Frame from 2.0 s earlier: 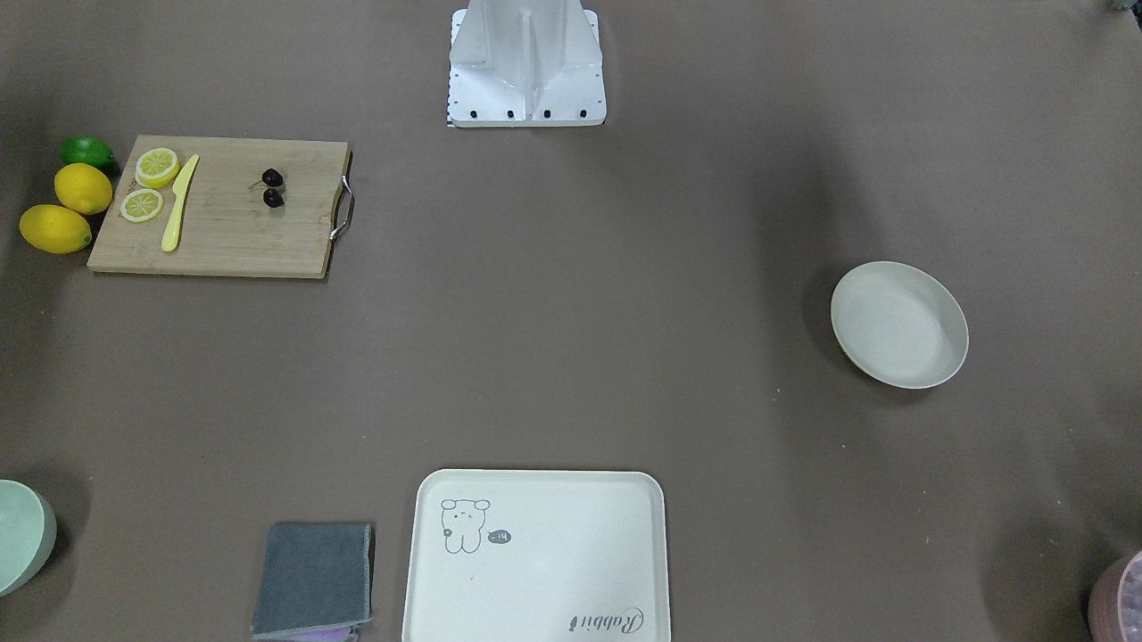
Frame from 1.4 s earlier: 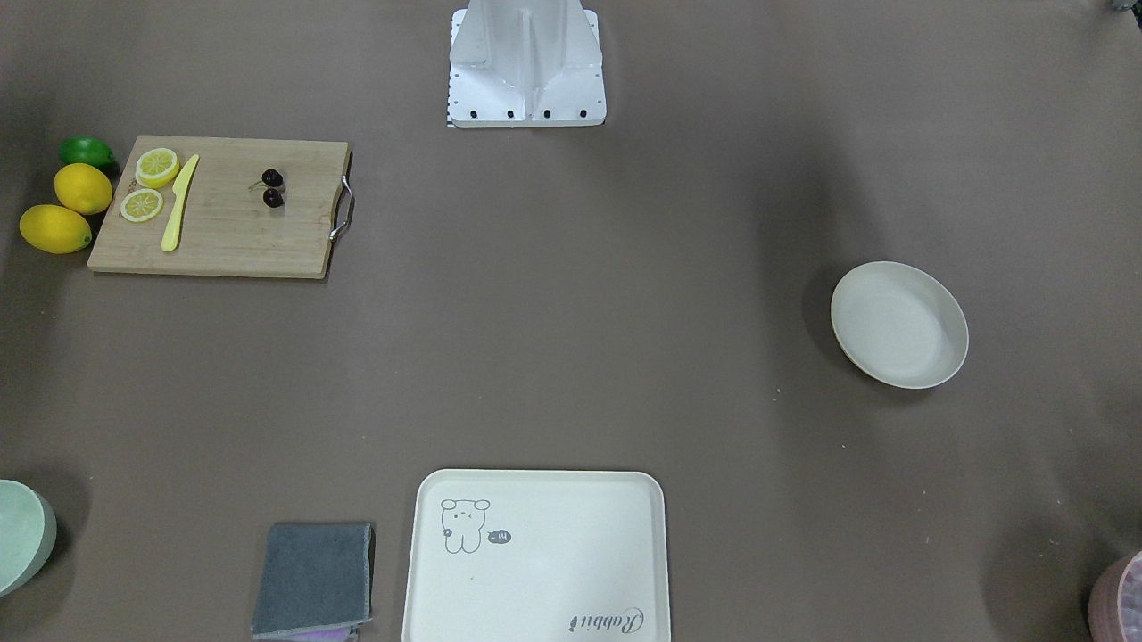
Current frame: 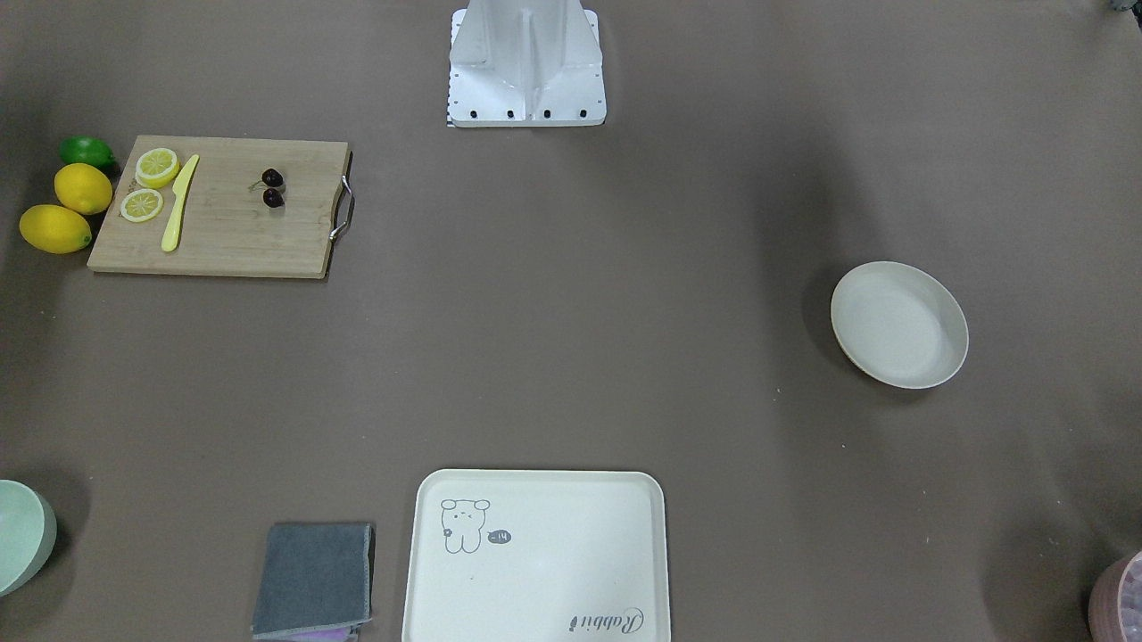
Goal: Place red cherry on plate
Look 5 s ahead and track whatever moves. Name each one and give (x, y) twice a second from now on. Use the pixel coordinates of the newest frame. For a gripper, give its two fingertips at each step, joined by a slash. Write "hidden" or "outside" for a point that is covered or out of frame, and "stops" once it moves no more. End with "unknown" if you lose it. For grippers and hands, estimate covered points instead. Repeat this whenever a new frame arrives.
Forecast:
round white plate: (899, 325) (899, 325) (899, 325) (899, 325) (899, 325) (899, 324) (894, 322) (890, 319) (880, 321) (855, 333) (830, 346)
robot's left gripper: outside outside outside outside/(1113, 271) (1042, 317)/(985, 303) (997, 324)/(946, 309) (982, 329)/(940, 316) (950, 331)/(924, 322) (936, 325)/(928, 322) (943, 317)/(940, 315) (933, 335)/(930, 334)

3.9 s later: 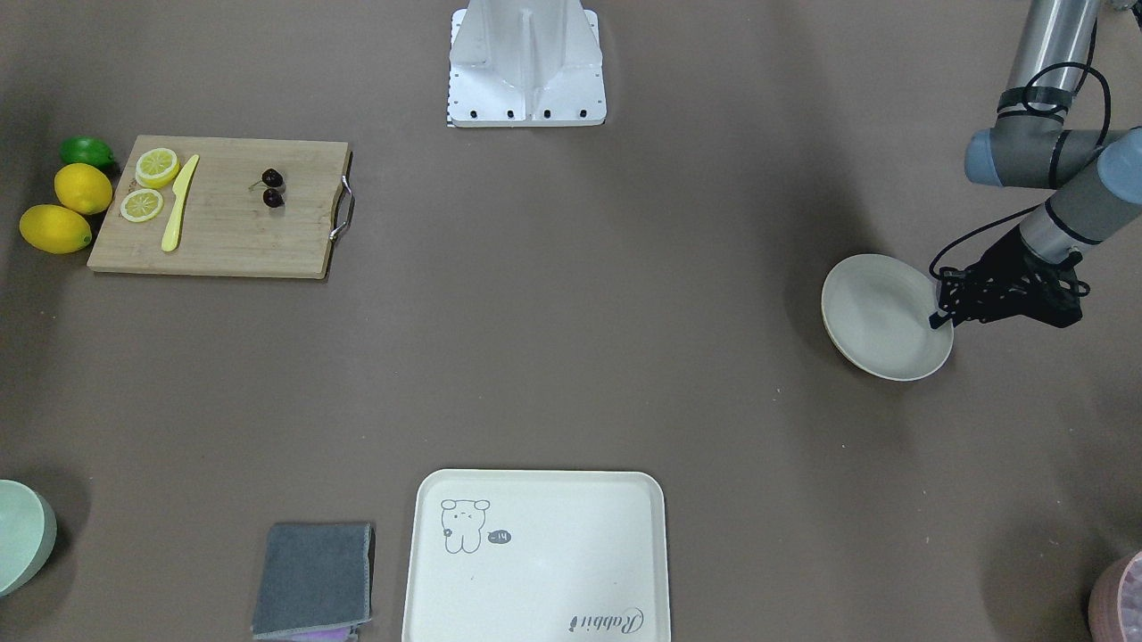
round white plate: (887, 317) (862, 330) (837, 342) (801, 350) (703, 330) (605, 310) (535, 295) stops
robot's left gripper: (936, 327)/(928, 324) (939, 318)/(935, 316) (943, 324)/(940, 323) (851, 357)/(849, 357) (676, 337)/(673, 337) (602, 296)/(599, 295) (596, 287)/(593, 287) (595, 285)/(591, 284) (624, 294)/(584, 291) (667, 324)/(611, 310) (682, 335)/(625, 320)
robot's right gripper: outside outside outside outside outside outside (147, 207)/(73, 213) (228, 201)/(157, 206) (266, 198)/(199, 198) (270, 198)/(206, 197) (286, 205)/(226, 206)

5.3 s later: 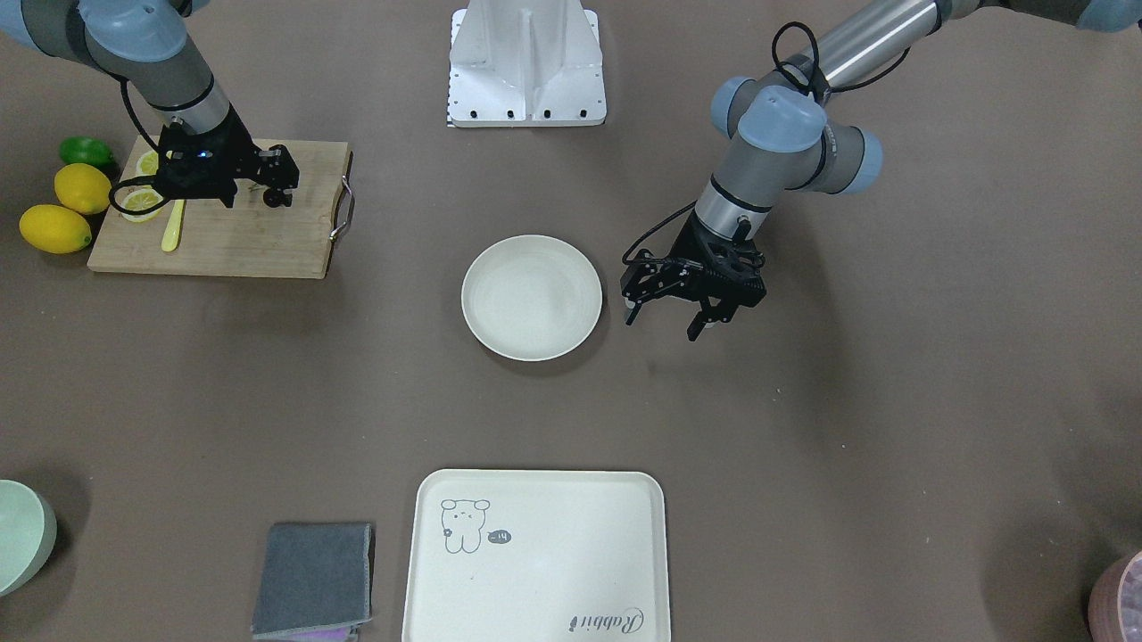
pair of dark red cherries: (271, 187) (271, 187) (276, 187) (284, 186) (357, 210) (435, 238) (483, 267) (530, 295) stops
robot's left gripper: (686, 338)/(628, 323) (695, 343)/(637, 328) (714, 346)/(655, 332) (791, 348)/(732, 332) (925, 360)/(860, 343) (1108, 363)/(1033, 349) outside/(1138, 325) outside outside outside/(1133, 267) outside
robot's right gripper: (288, 206)/(235, 207) (292, 203)/(246, 204) (285, 201)/(262, 202) (291, 200)/(277, 201) (359, 211)/(345, 213) (452, 261)/(437, 263) (522, 311)/(507, 312) (544, 304)/(523, 307) (552, 274)/(487, 276) (359, 265)/(284, 265) (88, 267)/outside

